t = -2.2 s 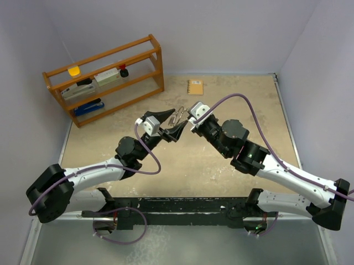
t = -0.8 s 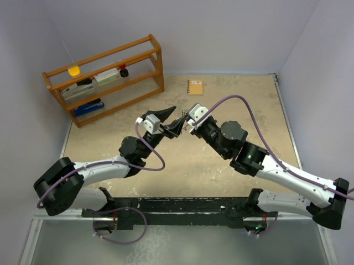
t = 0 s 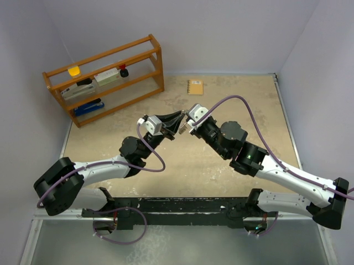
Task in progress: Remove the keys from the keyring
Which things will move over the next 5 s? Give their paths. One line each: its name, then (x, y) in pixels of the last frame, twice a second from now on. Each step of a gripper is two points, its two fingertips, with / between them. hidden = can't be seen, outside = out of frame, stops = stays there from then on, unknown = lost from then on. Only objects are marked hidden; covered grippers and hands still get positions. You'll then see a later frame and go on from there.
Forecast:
robot's left gripper: (182, 111)/(184, 113) (181, 111)/(183, 112) (179, 108)/(185, 114) (180, 108)/(187, 115) (183, 112)/(190, 119) (182, 110)/(189, 115) (184, 108)/(189, 112) stops

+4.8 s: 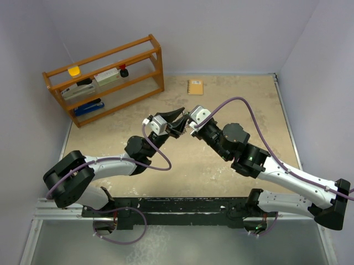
large metal keyring with clips: (184, 123) (183, 123) (184, 123) (183, 124) (181, 123) (179, 123) (178, 124) (180, 123) (177, 122) stops
robot's left gripper: (185, 108)/(190, 112) (187, 109)/(189, 111) (188, 110)/(189, 112) (187, 110)/(189, 111) (186, 110)/(187, 111) (185, 111)/(186, 113) (184, 112)/(185, 114) (184, 110)/(186, 111) (182, 110)/(184, 111) (180, 108)/(181, 109) (180, 108)/(181, 109)

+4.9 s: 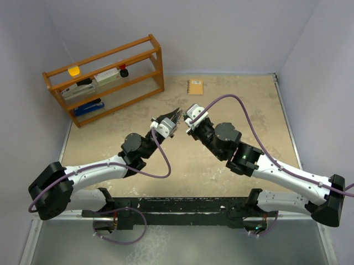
large metal keyring with clips: (176, 120) (172, 118) (164, 114) (167, 133) (172, 144) stops
robot's left gripper: (180, 108)/(181, 109) (176, 106)/(178, 107) (168, 101)/(170, 102) (170, 119)/(171, 120) (175, 133)/(176, 134) (172, 136)/(173, 136) (167, 129)/(170, 129) (156, 133)/(167, 134) (152, 122)/(166, 124) (145, 115)/(161, 116) (133, 119)/(150, 120)
robot's right gripper: (184, 115)/(184, 115) (178, 116)/(178, 116) (186, 121)/(186, 121) (205, 111)/(205, 111) (204, 114)/(204, 114) (199, 124)/(199, 124) (191, 123)/(192, 122) (189, 120)/(193, 118) (191, 112)/(201, 108) (214, 114)/(226, 111) (224, 119)/(237, 117)

